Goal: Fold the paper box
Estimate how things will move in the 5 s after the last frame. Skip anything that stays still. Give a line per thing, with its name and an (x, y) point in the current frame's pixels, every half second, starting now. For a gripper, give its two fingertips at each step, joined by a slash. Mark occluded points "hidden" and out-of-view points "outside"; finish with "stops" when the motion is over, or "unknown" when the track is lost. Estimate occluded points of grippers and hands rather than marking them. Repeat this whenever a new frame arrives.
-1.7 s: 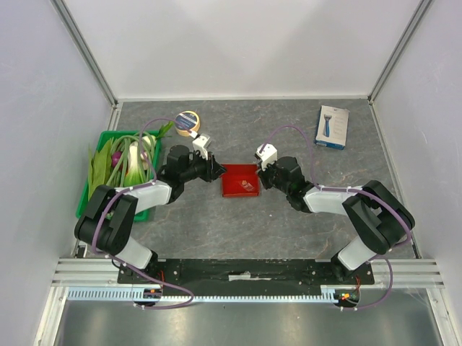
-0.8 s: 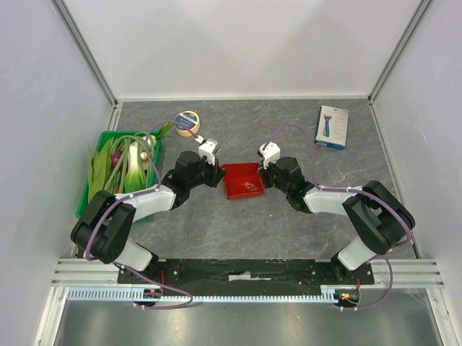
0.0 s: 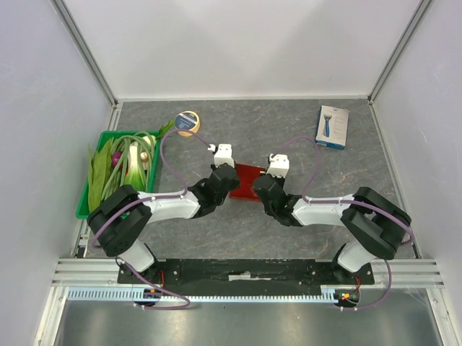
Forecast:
red paper box: (248, 182) (249, 188) (253, 194) (254, 198) (254, 198) (251, 195) (248, 192) stops
robot's left gripper: (234, 170)/(234, 170) (234, 174)/(234, 174) (236, 181)/(236, 181) (238, 188)/(238, 188) (236, 193)/(236, 193) (235, 197)/(235, 197) (230, 196)/(230, 196) (229, 195)/(229, 195) (226, 195)/(230, 196) (230, 210)/(246, 218) (229, 187)/(234, 188)
robot's right gripper: (268, 176)/(268, 176) (267, 181)/(267, 181) (270, 186)/(270, 186) (271, 190)/(271, 190) (271, 193)/(271, 193) (270, 201)/(279, 200) (272, 205)/(291, 203) (250, 177)/(271, 176) (252, 189)/(271, 184) (250, 188)/(269, 184) (250, 188)/(267, 185)

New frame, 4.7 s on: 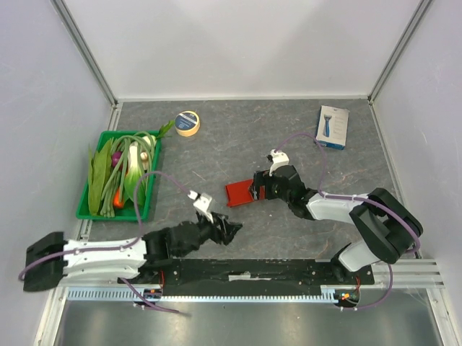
red paper box: (245, 192) (245, 192) (251, 192) (256, 192) (256, 193) (252, 191) (251, 191) stops
robot's left gripper: (228, 215)/(241, 222) (242, 195)/(242, 195) (239, 208)/(239, 208) (237, 199)/(243, 201) (249, 197)/(249, 197) (249, 195)/(249, 195) (239, 191)/(249, 192) (220, 192)/(234, 189) (229, 194)/(241, 186) (235, 191)/(243, 186) (235, 195)/(239, 193)
robot's right gripper: (250, 188)/(269, 184) (251, 188)/(265, 186) (262, 186)/(273, 185) (263, 189)/(272, 187) (265, 190)/(273, 189) (267, 192)/(272, 192) (268, 186)/(268, 186) (267, 186)/(267, 186) (268, 185)/(268, 185) (270, 184)/(270, 184) (270, 191)/(271, 190)

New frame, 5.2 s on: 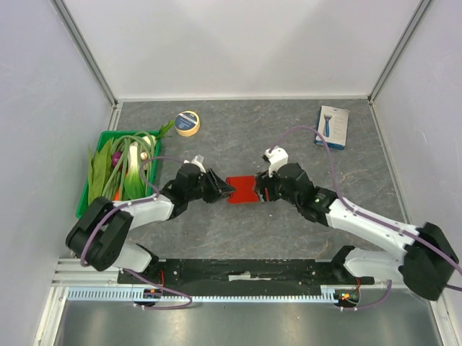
red paper box: (245, 189) (239, 190) (237, 198) (237, 202) (233, 203) (227, 205) (223, 207) (223, 212) (218, 215) (208, 217) (199, 219)
robot's left gripper: (230, 192)/(234, 189) (220, 194)/(223, 190) (218, 204)/(220, 199) (218, 207)/(220, 201) (216, 213)/(220, 199) (216, 208)/(220, 193) (216, 209)/(218, 204) (214, 216)/(215, 212) (210, 225)/(215, 215) (197, 232)/(206, 222) (192, 227)/(199, 220)
robot's right gripper: (254, 188)/(269, 180) (232, 222)/(241, 198) (236, 208)/(242, 193) (241, 204)/(241, 204) (245, 197)/(245, 197) (237, 205)/(237, 205) (227, 215)/(227, 213) (220, 233)/(224, 214) (216, 236)/(221, 217) (212, 235)/(217, 217) (206, 229)/(212, 212)

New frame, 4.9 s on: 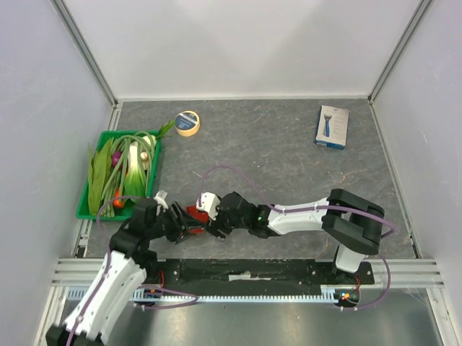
red paper box: (200, 219) (197, 217) (201, 216) (217, 213) (228, 214) (231, 214) (233, 213) (236, 212) (237, 211) (236, 213) (233, 215)
robot's left gripper: (195, 232)/(202, 224) (189, 211)/(196, 205) (195, 209)/(195, 209) (208, 202)/(208, 202) (224, 206)/(224, 206) (212, 202)/(223, 197) (203, 219)/(216, 213) (214, 213)/(224, 207) (223, 208)/(226, 206) (221, 210)/(223, 206) (218, 215)/(219, 210)
robot's right gripper: (209, 232)/(215, 214) (206, 229)/(213, 213) (210, 226)/(220, 214) (234, 208)/(246, 206) (246, 210)/(250, 210) (249, 208)/(250, 208) (252, 207)/(253, 207) (253, 206)/(253, 206) (253, 207)/(253, 207) (239, 215)/(253, 202) (222, 237)/(229, 217)

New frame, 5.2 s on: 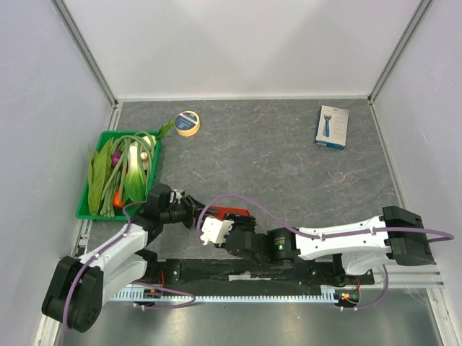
red paper box: (231, 216) (231, 215) (231, 214) hidden (245, 216) stops
robot's left gripper: (218, 218)/(219, 212) (218, 217)/(218, 211) (218, 214)/(218, 209) (211, 212)/(217, 202) (208, 202)/(216, 204) (215, 198)/(225, 205) (226, 199)/(231, 205) (229, 200)/(231, 201) stops
robot's right gripper: (228, 227)/(234, 213) (231, 225)/(238, 208) (238, 217)/(240, 212) (247, 221)/(250, 215) (249, 221)/(252, 214) (253, 223)/(254, 218) stops

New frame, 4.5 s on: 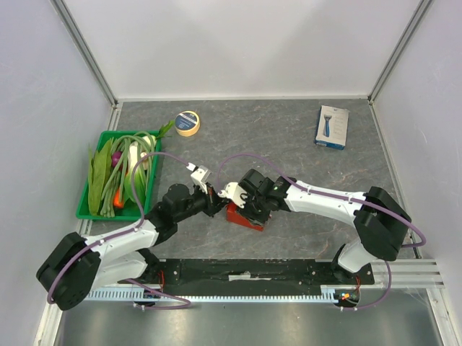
red paper box: (245, 216) (245, 217) (245, 217) (245, 217) (244, 218) (247, 216) (247, 221) (246, 223) stops
robot's left gripper: (230, 199)/(230, 199) (229, 201)/(230, 201) (227, 203)/(229, 204) (230, 202)/(230, 202) (227, 204)/(227, 204) (225, 205)/(225, 205) (225, 208)/(225, 208) (218, 206)/(230, 210) (224, 232)/(226, 233) (229, 247)/(231, 248) (239, 231)/(241, 232)
robot's right gripper: (253, 223)/(254, 218) (253, 223)/(255, 218) (252, 223)/(254, 218) (252, 224)/(254, 218) (250, 224)/(252, 219) (245, 217)/(256, 202) (245, 219)/(253, 207) (250, 221)/(250, 220) (249, 220)/(249, 220) (246, 221)/(246, 220) (244, 222)/(244, 222)

